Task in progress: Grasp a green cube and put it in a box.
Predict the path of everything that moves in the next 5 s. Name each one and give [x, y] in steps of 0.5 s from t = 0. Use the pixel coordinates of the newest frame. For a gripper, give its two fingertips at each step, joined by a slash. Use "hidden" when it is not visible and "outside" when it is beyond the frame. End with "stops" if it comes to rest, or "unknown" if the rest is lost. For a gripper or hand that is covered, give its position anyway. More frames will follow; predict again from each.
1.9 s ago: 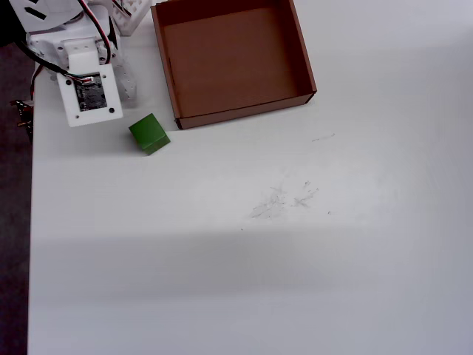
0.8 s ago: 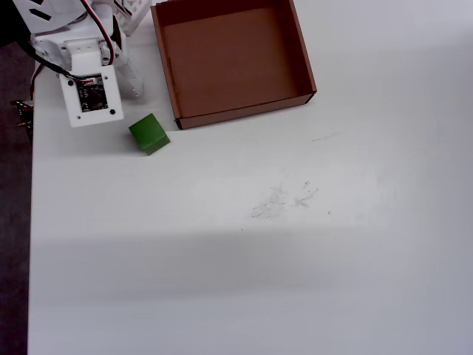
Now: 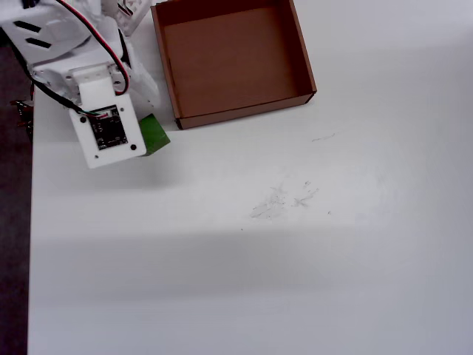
white robot gripper: [157, 107]/[112, 121] [166, 118]/[122, 132] [174, 129]/[132, 142] [171, 130]/[136, 143] [166, 132]/[138, 143] [168, 119]/[142, 129] [175, 95]/[148, 106] [205, 56]/[183, 72] [220, 65]/[199, 81] [222, 61]/[195, 83] [185, 74]/[165, 89]

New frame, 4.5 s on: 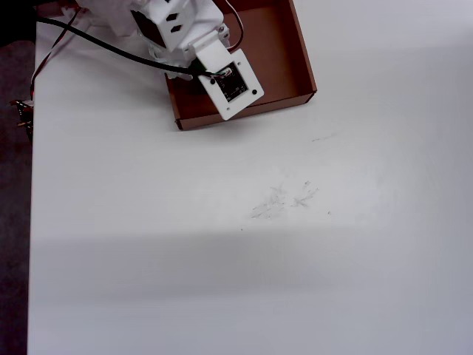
white robot gripper: [222, 61]/[195, 83] [185, 74]/[165, 89] [148, 86]/[134, 95] [118, 97]/[109, 101] [114, 98]/[105, 101] [111, 99]/[98, 104] [118, 101]/[95, 106] [125, 107]/[89, 108] stops

